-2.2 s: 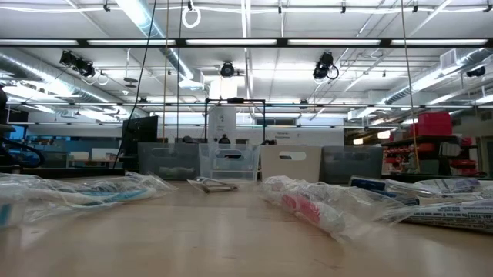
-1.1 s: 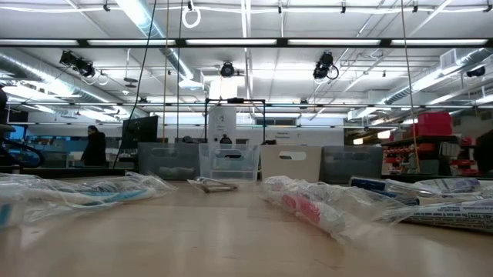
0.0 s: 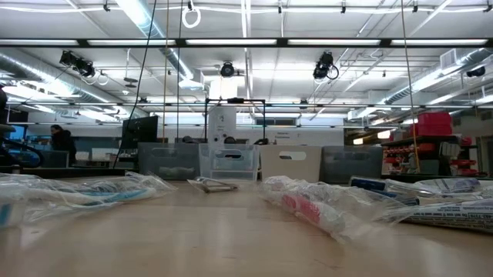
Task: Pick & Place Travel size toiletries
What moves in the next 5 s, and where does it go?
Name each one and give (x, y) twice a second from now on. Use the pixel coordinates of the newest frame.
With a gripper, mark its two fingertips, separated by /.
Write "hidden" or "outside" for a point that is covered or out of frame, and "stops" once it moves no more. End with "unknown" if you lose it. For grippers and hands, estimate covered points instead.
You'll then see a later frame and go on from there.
robot's left gripper: outside outside outside outside outside outside (78, 75)/(23, 57) (59, 133)/outside (49, 180)/outside (45, 194)/outside (29, 194)/outside

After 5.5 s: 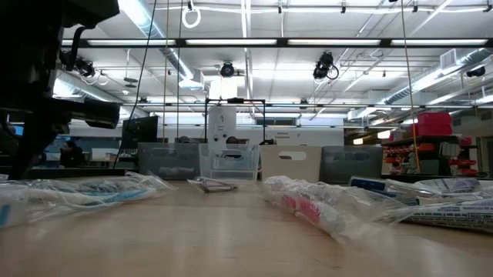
wrapped green toothbrush: (6, 190) (6, 190) (5, 160) (105, 104) (205, 48) (254, 46) (258, 60) (250, 77) (239, 98) (234, 112) (231, 118)
robot's left gripper: (6, 193)/outside (6, 192)/outside (25, 165)/outside (46, 136)/(18, 135) (170, 71)/(155, 71) (227, 58)/(222, 59) (234, 71)/(233, 72) (228, 86)/(229, 85) (227, 106)/(231, 104) (223, 123)/(228, 120) (222, 125)/(227, 121)

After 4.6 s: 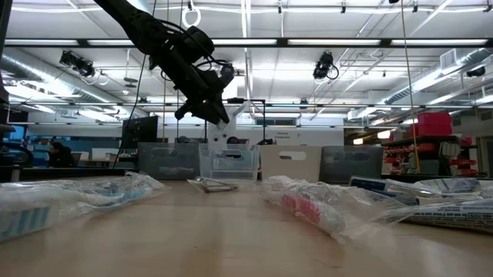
wrapped green toothbrush: (233, 115) (231, 118) (229, 132) (229, 161) (229, 172) stops
robot's left gripper: (223, 124)/(228, 121) (222, 125)/(228, 121) (217, 129)/(227, 123) (220, 125)/(232, 116) (224, 68)/(228, 62) (231, 29)/(231, 28) (221, 7)/(221, 6) (165, 32)/(165, 31) (119, 88)/(116, 85) (111, 120)/(107, 108) (102, 140)/(113, 128)

